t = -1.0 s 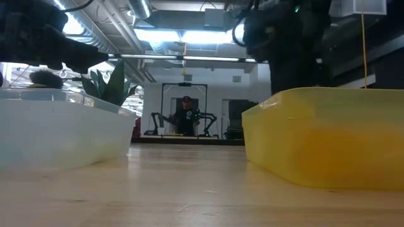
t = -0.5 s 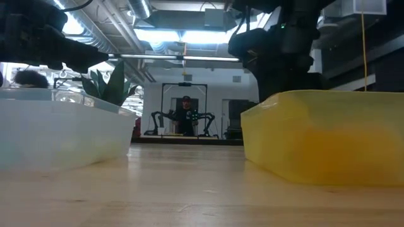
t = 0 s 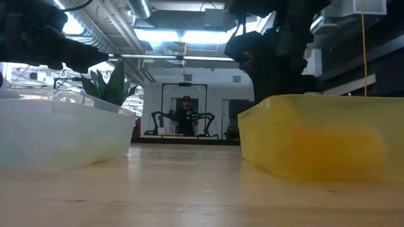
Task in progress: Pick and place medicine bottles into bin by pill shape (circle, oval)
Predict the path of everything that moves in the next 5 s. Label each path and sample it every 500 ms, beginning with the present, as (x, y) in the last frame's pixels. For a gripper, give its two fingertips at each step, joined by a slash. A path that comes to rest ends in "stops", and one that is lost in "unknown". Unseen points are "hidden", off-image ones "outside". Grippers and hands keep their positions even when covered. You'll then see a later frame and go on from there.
robot's right gripper: (253, 97)/(264, 101) (220, 51)/(227, 58) (194, 28)/(199, 35) (170, 4)/(175, 11) (172, 5)/(174, 14) outside/(194, 9) (268, 16)/(259, 26) (306, 29)/(295, 36) (315, 24)/(304, 31) (320, 28)/(309, 35) (320, 29)/(309, 36)

